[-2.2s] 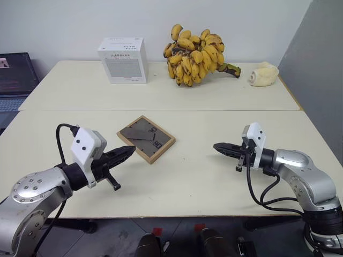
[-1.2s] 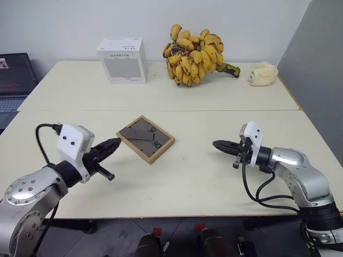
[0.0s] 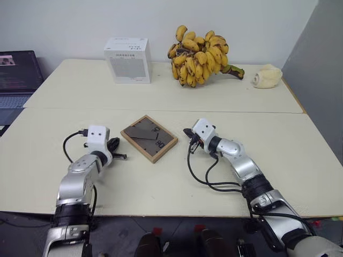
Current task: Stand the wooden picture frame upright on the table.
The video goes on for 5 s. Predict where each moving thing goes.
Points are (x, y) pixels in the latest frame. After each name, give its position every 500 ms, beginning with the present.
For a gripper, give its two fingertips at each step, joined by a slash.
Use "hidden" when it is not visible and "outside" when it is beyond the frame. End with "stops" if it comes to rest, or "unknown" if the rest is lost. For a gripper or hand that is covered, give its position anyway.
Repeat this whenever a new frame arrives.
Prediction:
wooden picture frame: (149, 138) (160, 136) (173, 134) (179, 133) (183, 134) (189, 140) (190, 141) (190, 141) (187, 140) (182, 139) (183, 137)
left gripper: (119, 140)/(117, 138) (140, 145)/(139, 143) (161, 154)/(160, 153) (166, 149)/(165, 147) (165, 135)/(164, 133) (169, 145)/(168, 144) (160, 150)/(160, 151) (168, 154)/(167, 156) (176, 151)/(174, 153) (179, 150)/(176, 154) (179, 148)/(176, 151)
right gripper: (183, 131)/(185, 129) (185, 132)/(187, 131) (191, 134)/(192, 132) (199, 129)/(200, 128) (199, 135)/(201, 133) (208, 140)/(210, 138) (221, 141)/(222, 140) (223, 142)/(224, 141) (209, 145)/(210, 144) (201, 145)/(202, 143) (202, 146)/(203, 145)

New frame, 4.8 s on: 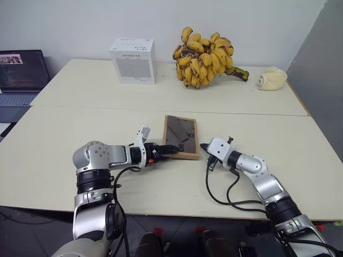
wooden picture frame: (181, 137) (185, 138) (196, 141) (198, 143) (198, 143) (198, 143) (198, 143) (197, 143) (194, 140) (194, 136) (195, 129)
left gripper: (180, 149)/(177, 153) (178, 146)/(176, 149) (178, 145)/(177, 147) (164, 147)/(163, 149) (170, 149)/(169, 151) (180, 151)/(179, 152) (181, 149)/(180, 151) (187, 150)/(183, 154) (191, 151)/(187, 155) (191, 147)/(187, 151) (189, 143)/(186, 146)
right gripper: (200, 145)/(201, 144) (205, 148)/(206, 147) (206, 148)/(207, 147) (215, 148)/(217, 146) (227, 143)/(228, 142) (216, 148)/(217, 147) (219, 150)/(220, 148) (217, 149)/(218, 147) (210, 145)/(211, 143) (210, 146)/(211, 144) (212, 147)/(213, 146)

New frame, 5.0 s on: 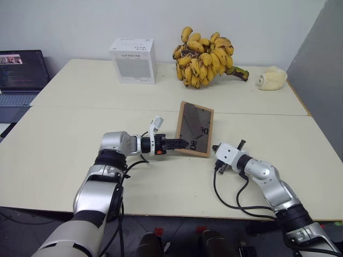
wooden picture frame: (195, 129) (191, 107) (189, 101) (190, 99) (196, 96) (198, 95) (195, 102) (192, 108) (188, 116) (183, 116) (179, 114)
left gripper: (189, 143)/(186, 146) (183, 131)/(178, 129) (181, 127)/(176, 124) (182, 122)/(177, 120) (186, 122)/(182, 120) (188, 120)/(184, 119) (184, 126)/(181, 125) (181, 131)/(177, 131) (176, 139)/(173, 139) (173, 137)/(170, 138) (170, 137)/(168, 137)
right gripper: (212, 147)/(213, 146) (209, 97)/(222, 86) (184, 97)/(199, 84) (186, 95)/(202, 84) (186, 101)/(201, 90) (189, 91)/(203, 84) (199, 101)/(210, 90) (210, 111)/(218, 96) (213, 119)/(218, 105) (207, 115)/(211, 104) (203, 111)/(206, 102)

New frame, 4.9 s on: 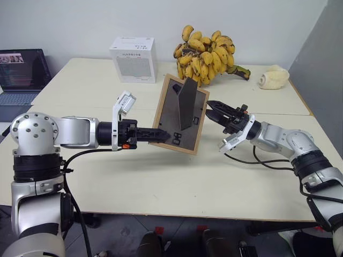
wooden picture frame: (180, 114) (177, 114) (179, 114) (181, 113) (181, 113) (182, 111) (182, 112) (174, 104) (166, 96) (169, 118) (169, 135)
left gripper: (170, 136)/(168, 137) (170, 139)/(167, 139) (171, 140)/(168, 140) (172, 139)/(170, 140) (172, 139)/(169, 140) (174, 138)/(170, 139) (174, 139)/(170, 140) (152, 150)/(145, 146) (130, 161)/(120, 151) (121, 160)/(108, 149) (124, 165)/(113, 152)
right gripper: (204, 111)/(206, 102) (200, 109)/(202, 101) (198, 110)/(197, 102) (195, 104)/(195, 97) (196, 102)/(195, 93) (196, 99)/(195, 92) (197, 99)/(196, 93) (182, 109)/(184, 104) (168, 119)/(172, 114) (169, 145)/(173, 140) (173, 159)/(177, 152)

